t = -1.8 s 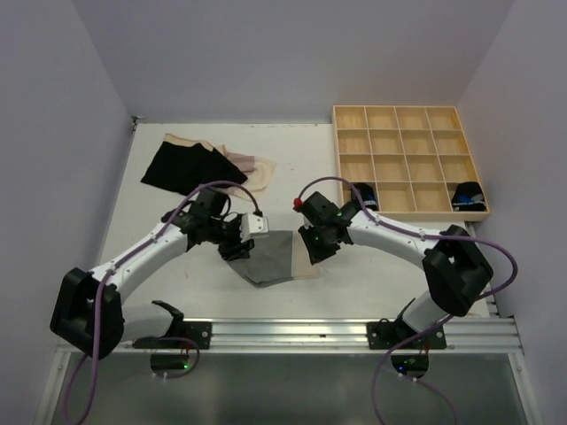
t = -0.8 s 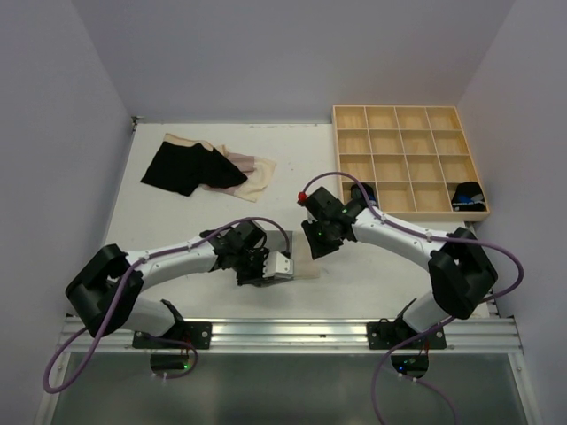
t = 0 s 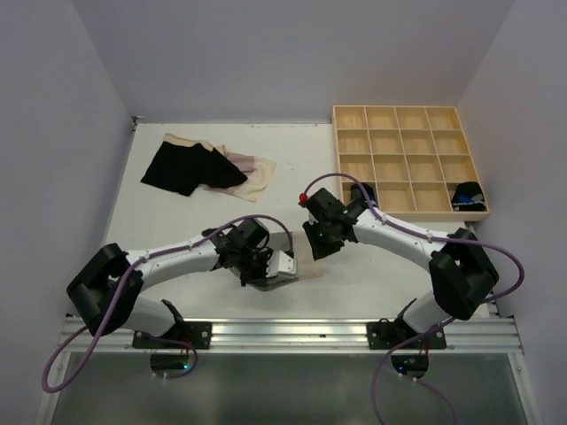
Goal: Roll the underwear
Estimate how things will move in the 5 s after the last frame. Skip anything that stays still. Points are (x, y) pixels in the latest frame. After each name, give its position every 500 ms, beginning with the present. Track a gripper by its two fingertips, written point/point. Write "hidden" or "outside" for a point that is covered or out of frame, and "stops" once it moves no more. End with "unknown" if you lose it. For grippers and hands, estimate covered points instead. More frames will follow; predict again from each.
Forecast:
grey underwear with beige waistband: (276, 258) (276, 259) (276, 259) (276, 259) (274, 256) (267, 246) (268, 245) (267, 245) (266, 245) (263, 248) (260, 253)
robot's left gripper: (266, 284)/(266, 284) (270, 285)/(268, 297) (251, 237)/(254, 247) (223, 227)/(227, 235) (228, 239)/(228, 239) (218, 215)/(222, 222) (233, 224)/(234, 240) (257, 268)/(254, 283) (260, 274)/(260, 275) (252, 282)/(252, 282) (250, 273)/(248, 284)
robot's right gripper: (315, 258)/(319, 256) (314, 259)/(319, 257) (293, 239)/(297, 237) (297, 236)/(301, 234) (297, 236)/(302, 234) (293, 228)/(298, 226) (296, 233)/(300, 232) (307, 253)/(310, 251) (308, 259)/(311, 257) (312, 251)/(316, 248) (304, 275)/(309, 267)

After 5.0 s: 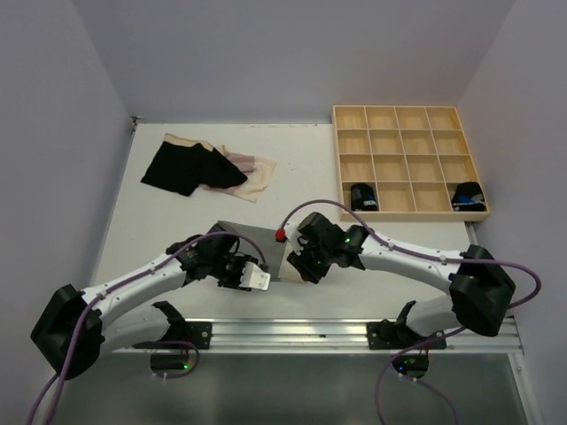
grey underwear with beige waistband: (260, 253) (258, 253) (257, 253) (256, 252) (256, 252) (256, 254) (255, 257) (260, 250) (263, 244) stops
robot's left gripper: (249, 272)/(246, 283) (242, 274)/(239, 286) (241, 280)/(237, 292) (242, 282)/(237, 293) (245, 277)/(242, 285) (248, 282)/(248, 282) (245, 282)/(245, 282) (249, 261)/(249, 261) (252, 242)/(252, 242) (254, 231)/(254, 231) (255, 228)/(255, 228)
robot's right gripper: (303, 277)/(308, 269) (301, 283)/(304, 275) (298, 279)/(300, 270) (296, 278)/(296, 276) (296, 279)/(296, 279) (296, 279)/(296, 279) (294, 283)/(294, 283) (300, 268)/(300, 268) (298, 254)/(298, 254) (301, 247)/(301, 247) (300, 236)/(306, 229)

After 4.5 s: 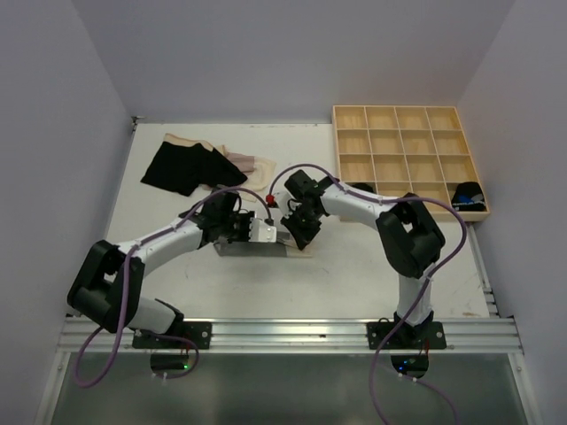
grey underwear with beige waistband: (263, 242) (263, 241) (263, 240) (262, 241) (261, 252) (261, 256) (261, 257) (263, 256) stops
robot's left gripper: (254, 230)/(254, 230) (255, 228)/(255, 228) (251, 197)/(253, 210) (216, 211)/(222, 219) (222, 216)/(226, 221) (252, 188)/(255, 193) (219, 223)/(224, 229) (238, 220)/(242, 224) (235, 199)/(241, 207) (243, 263)/(240, 279) (255, 292)/(248, 301)
robot's right gripper: (301, 247)/(301, 247) (300, 235)/(307, 228) (300, 222)/(304, 219) (298, 232)/(301, 229) (289, 276)/(296, 270) (283, 261)/(294, 255) (283, 274)/(293, 269) (275, 281)/(284, 277) (284, 250)/(291, 247) (273, 265)/(276, 264) (273, 274)/(276, 273)

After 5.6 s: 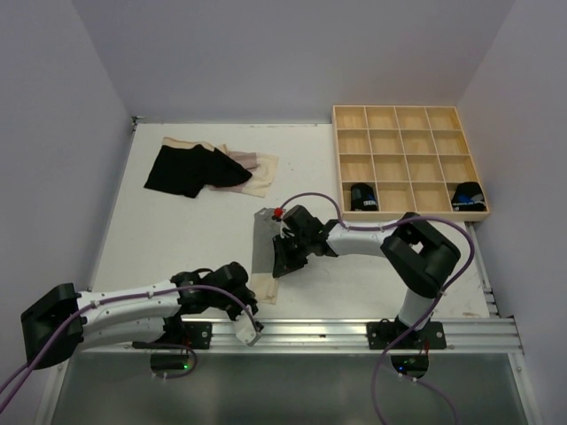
grey underwear with beige waistband: (266, 255) (264, 248) (272, 246) (278, 244) (279, 243) (281, 243) (281, 242) (279, 242) (279, 242) (280, 242) (284, 244)
robot's left gripper: (254, 295)/(254, 296) (262, 283)/(262, 283) (259, 266)/(259, 266) (265, 260)/(265, 260) (268, 253)/(267, 260) (261, 246)/(260, 257) (263, 262)/(257, 276) (262, 262)/(256, 274) (261, 261)/(256, 266) (262, 271)/(262, 271) (269, 274)/(269, 274)
robot's right gripper: (273, 275)/(276, 275) (274, 276)/(277, 275) (276, 278)/(279, 277) (281, 270)/(291, 266) (279, 266)/(283, 265) (285, 270)/(287, 270) (281, 269)/(284, 269) (278, 268)/(281, 267) (276, 267)/(279, 267) (281, 255)/(293, 252) (299, 257)/(308, 249)

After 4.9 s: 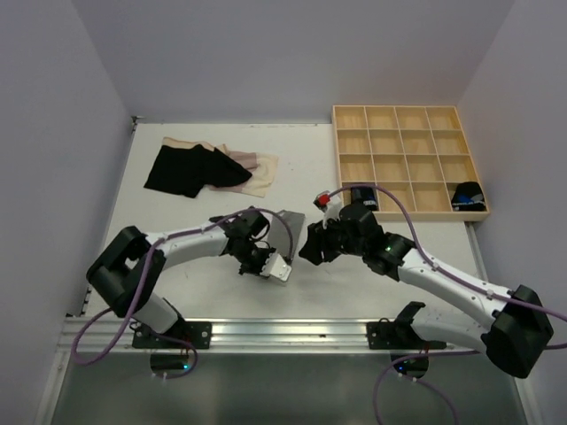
grey underwear with beige waistband: (284, 244) (279, 243) (271, 244) (268, 245) (269, 250) (268, 248) (267, 247) (268, 247) (271, 242) (272, 235) (266, 234)
robot's left gripper: (267, 277)/(267, 277) (268, 271)/(268, 271) (263, 275)/(263, 275) (262, 277)/(262, 277) (254, 256)/(254, 262) (229, 247)/(229, 262) (241, 269)/(236, 282) (250, 266)/(244, 277) (252, 265)/(252, 265) (259, 259)/(259, 259) (258, 261)/(258, 261)
robot's right gripper: (299, 253)/(309, 246) (288, 277)/(295, 265) (274, 283)/(279, 268) (268, 282)/(270, 273) (262, 283)/(262, 282) (260, 277)/(261, 276) (255, 275)/(255, 275) (255, 275)/(255, 275) (256, 274)/(260, 267) (278, 255)/(286, 242) (272, 280)/(277, 264)

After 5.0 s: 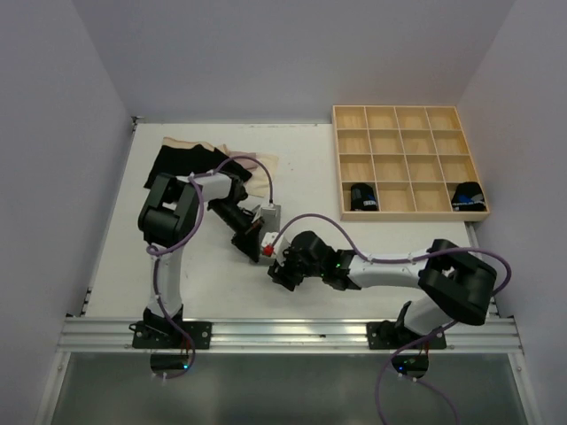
grey underwear with beige waistband: (267, 234) (261, 239) (257, 242) (253, 243) (249, 243) (244, 243) (241, 243) (241, 243) (241, 243) (242, 242) (249, 237)
robot's left gripper: (258, 260)/(258, 260) (255, 266)/(255, 266) (252, 267)/(252, 267) (238, 232)/(237, 243) (187, 172)/(199, 193) (163, 154)/(182, 182) (204, 220)/(206, 252) (215, 258)/(209, 278) (238, 256)/(233, 269) (236, 259)/(232, 269) (239, 260)/(239, 260)
robot's right gripper: (273, 279)/(279, 263) (262, 277)/(265, 258) (259, 268)/(260, 267) (254, 273)/(255, 271) (248, 269)/(248, 268) (245, 268)/(245, 267) (242, 268)/(243, 267) (243, 267)/(243, 267) (243, 267)/(243, 266) (243, 267)/(243, 266) (252, 263)/(256, 258)

